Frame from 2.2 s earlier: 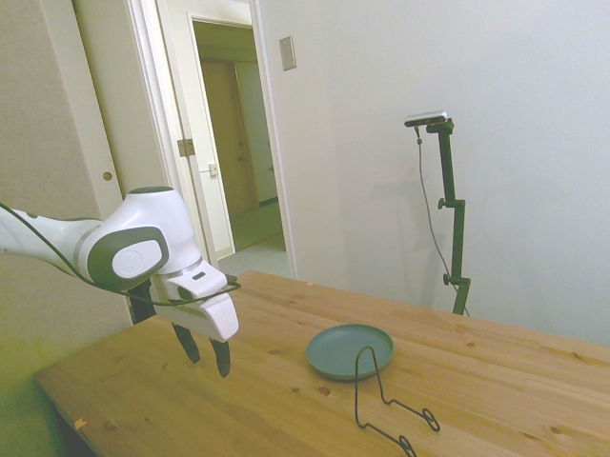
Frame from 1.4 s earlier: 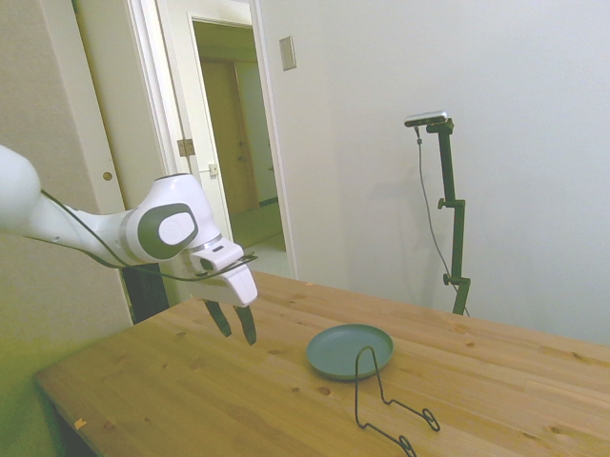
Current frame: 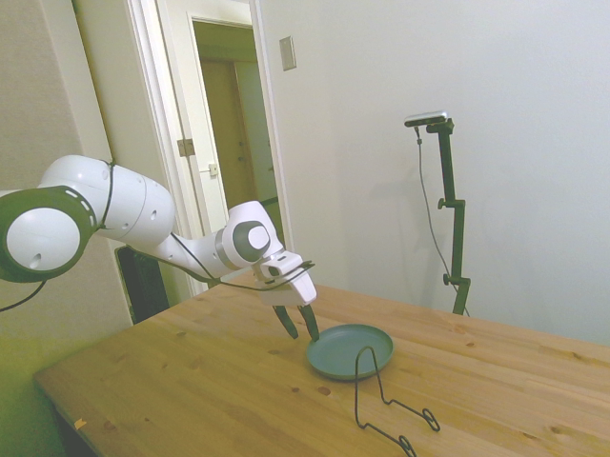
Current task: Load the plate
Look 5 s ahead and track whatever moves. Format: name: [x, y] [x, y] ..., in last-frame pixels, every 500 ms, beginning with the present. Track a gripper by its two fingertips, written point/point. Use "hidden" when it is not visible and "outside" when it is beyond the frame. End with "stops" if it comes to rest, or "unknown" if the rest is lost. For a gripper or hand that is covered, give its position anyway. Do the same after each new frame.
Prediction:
teal plate: [350, 351] [350, 351] [350, 351] [350, 351] [346, 352] [338, 352] [315, 329] [292, 310] [277, 294] [293, 289] [308, 282]
gripper: [314, 336]/[296, 334] [319, 337]/[301, 336] [321, 338]/[303, 338] [317, 339]/[306, 339] [313, 340]/[311, 340] [309, 330]/[309, 330] [284, 301]/[284, 301] [252, 269]/[252, 269] [240, 266]/[240, 266] [255, 256]/[255, 256] [275, 250]/[275, 250]

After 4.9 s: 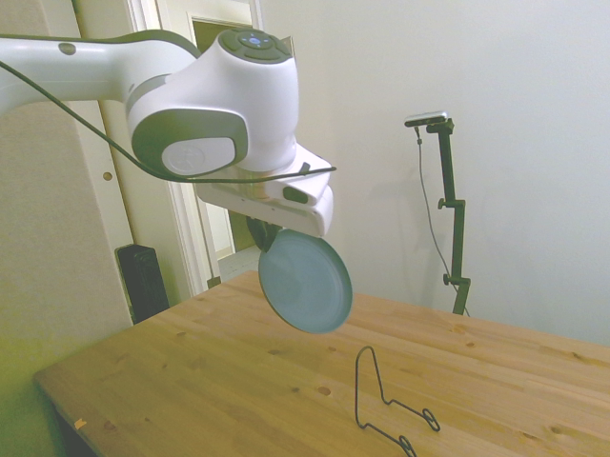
teal plate: [305, 281] [321, 286] [338, 291] [358, 300] [377, 321] [378, 338] [379, 354] [380, 368] [379, 372] hidden hidden
gripper: [267, 247]/[267, 247] [291, 246]/[291, 246] [296, 259]/[296, 259] [320, 256]/[320, 256] [340, 281]/[340, 281] [339, 299]/[339, 299] [342, 312]/[342, 312] [344, 330]/[344, 330] [339, 333]/[339, 333] [339, 339]/[339, 339] [337, 344]/[337, 344]

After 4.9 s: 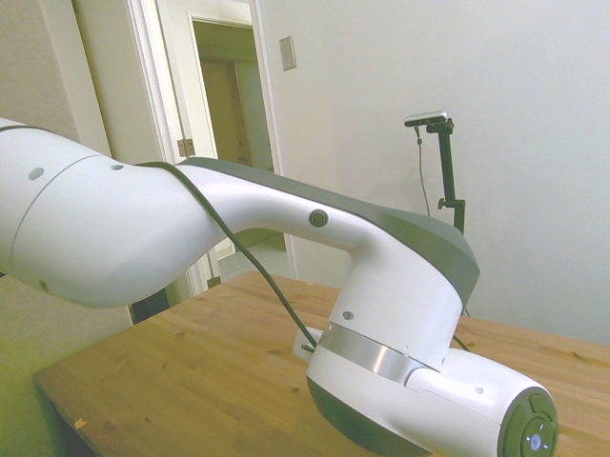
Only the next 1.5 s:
gripper: [337, 344]/[337, 344] [340, 348]/[340, 348] [349, 349]/[335, 345] [330, 294]/[286, 285]

